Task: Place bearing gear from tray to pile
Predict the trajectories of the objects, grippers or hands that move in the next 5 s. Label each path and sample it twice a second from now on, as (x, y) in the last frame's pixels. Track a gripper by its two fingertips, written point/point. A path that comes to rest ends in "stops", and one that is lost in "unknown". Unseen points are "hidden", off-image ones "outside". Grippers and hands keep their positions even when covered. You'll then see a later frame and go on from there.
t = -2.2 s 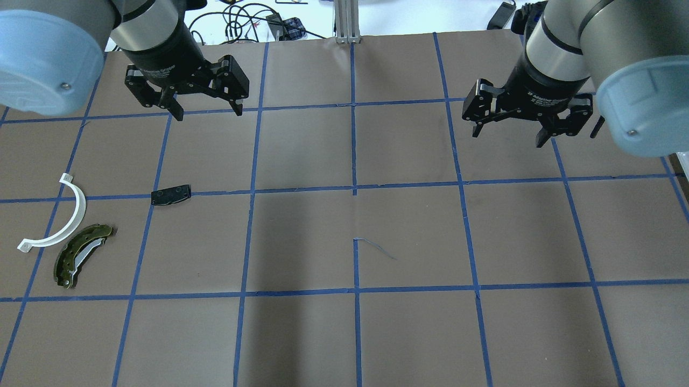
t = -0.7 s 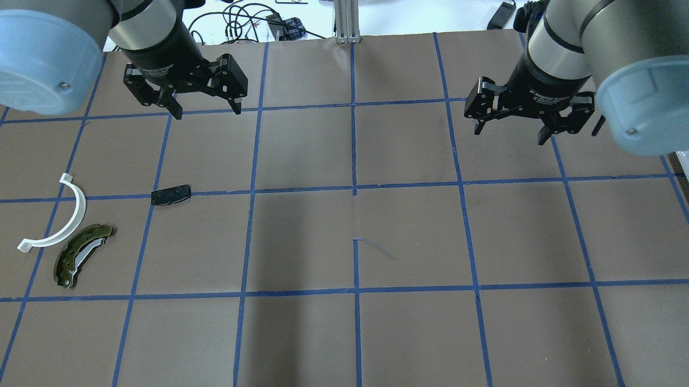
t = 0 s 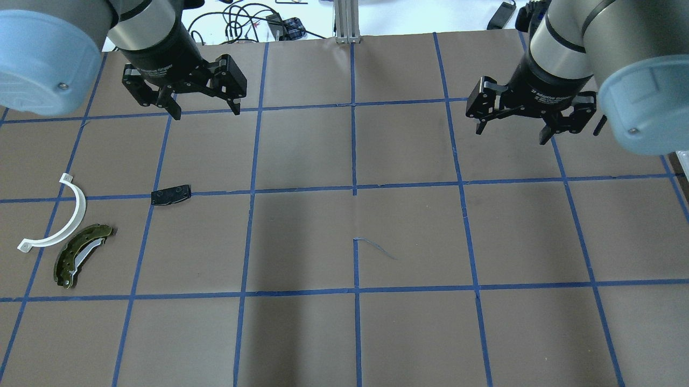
robot's right gripper: (481, 130)/(539, 140) (485, 129)/(543, 138) (555, 122)/(614, 126) (646, 134)/outside outside outside outside outside outside outside outside

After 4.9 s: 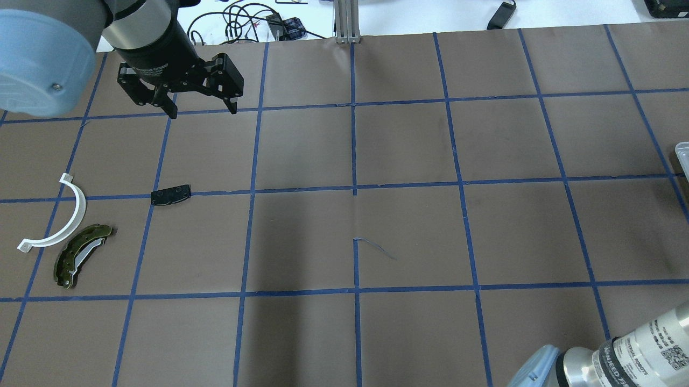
small black bearing gear: hidden hidden hidden (666, 144) (550, 123) (458, 140) (384, 163) (360, 189) (348, 207) (346, 214) (346, 215)
robot's left gripper: (178, 114)/(233, 109) (178, 114)/(233, 109) (178, 114)/(233, 109) (178, 114)/(233, 109) (178, 113)/(232, 109) (178, 114)/(232, 109) (177, 114)/(232, 109) (178, 114)/(232, 109) (180, 119)/(234, 115) (196, 130)/(245, 127) (215, 153)/(259, 150)
robot's right gripper: outside outside outside (673, 147)/(683, 144) (551, 123)/(562, 122) (443, 134)/(454, 135) (379, 164)/(389, 165) (357, 189)/(366, 191) (345, 209)/(355, 211) (344, 214)/(355, 217) (339, 195)/(372, 203)

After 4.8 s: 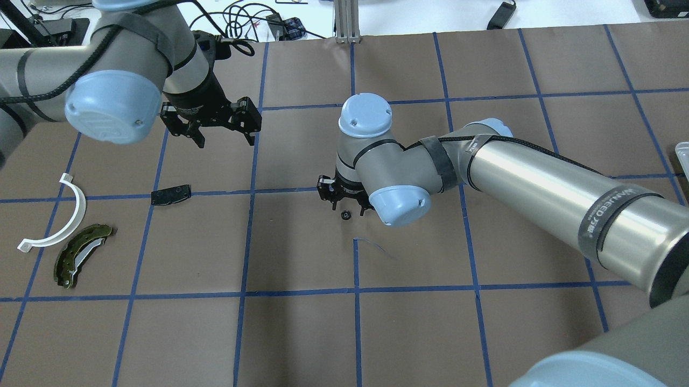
small black bearing gear: (346, 215) (346, 215) (346, 215) (346, 215) (346, 215) (345, 214) (330, 201) (246, 199) (169, 230) (152, 241) (139, 240)
robot's left gripper: (206, 145)/(251, 142) (236, 171)/(276, 166) (276, 191)/(314, 186) (312, 208)/(349, 205) (324, 215)/(359, 212) (333, 216)/(353, 215) (327, 202)/(337, 201) (244, 198)/(255, 198) (168, 230)/(178, 231) (148, 245)/(158, 245) (136, 242)/(146, 242)
robot's right gripper: (338, 207)/(361, 212) (373, 170)/(411, 180) (484, 145)/(526, 150) (598, 145)/(642, 141) outside outside outside outside outside outside outside

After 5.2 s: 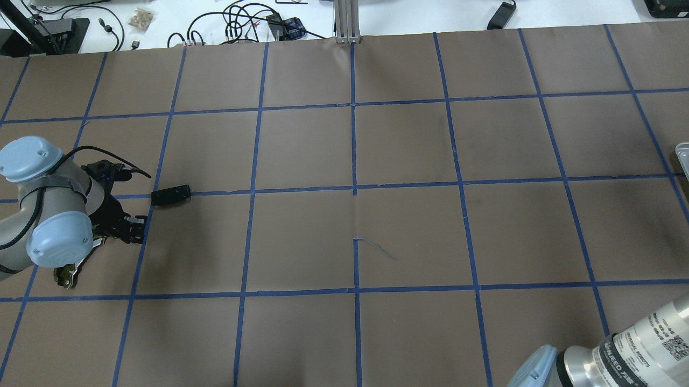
small black bearing gear: hidden hidden hidden (633, 119) (514, 115) (419, 144) (354, 183) (335, 205) (332, 213) stops
robot's left gripper: (132, 240)/(142, 240) (129, 237)/(139, 237) (119, 234)/(144, 234) (113, 213)/(153, 215) (145, 180)/(189, 178) (157, 149)/(209, 144) (163, 140)/(219, 137) (162, 140)/(218, 138) (164, 142)/(219, 141) (187, 158)/(238, 155) (253, 177)/(297, 176)
robot's right gripper: outside outside outside (631, 107)/(637, 106) (511, 107)/(517, 107) (411, 137)/(417, 138) (352, 177)/(358, 179) (329, 205)/(336, 207) (323, 182)/(353, 189) (366, 147)/(407, 153) (430, 124)/(476, 132)

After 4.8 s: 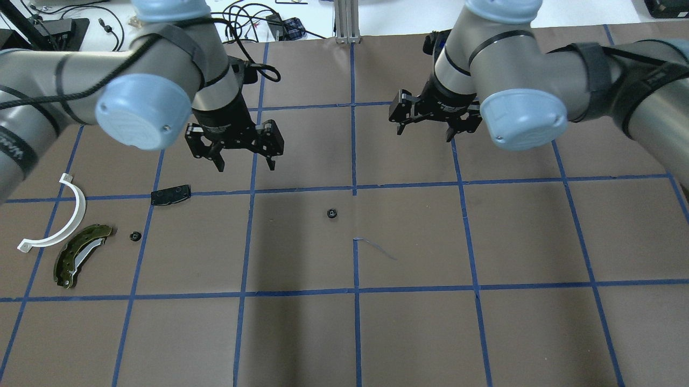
small black bearing gear: (332, 213) (332, 213) (332, 213) (332, 213) (332, 212) (319, 207) (277, 195) (213, 195) (151, 206) (128, 215) (135, 218)
robot's left gripper: (227, 169)/(273, 167) (284, 187)/(324, 185) (312, 210)/(350, 207) (317, 217)/(352, 215) (325, 215)/(346, 213) (328, 208)/(338, 207) (287, 194)/(297, 194) (205, 196)/(215, 197) (138, 205)/(148, 207) (124, 217)/(134, 217) (130, 218)/(140, 218)
robot's right gripper: (404, 130)/(449, 137) (458, 121)/(507, 128) (480, 111)/(534, 118) (489, 108)/(546, 112) (489, 109)/(547, 113) (500, 109)/(560, 110) (497, 107)/(557, 109) (485, 108)/(543, 113) (485, 108)/(543, 113) (485, 109)/(544, 114) (491, 110)/(550, 114)

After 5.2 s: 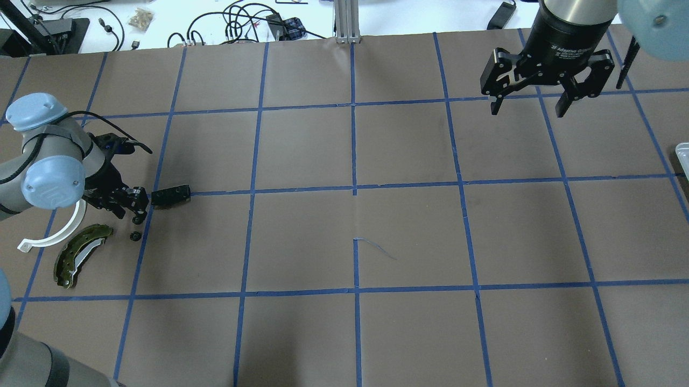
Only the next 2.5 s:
robot's left gripper: (126, 216)/(143, 217) (110, 203)/(147, 205) (113, 166)/(156, 169) (145, 128)/(196, 126) (166, 119)/(223, 117) (170, 122)/(226, 122)

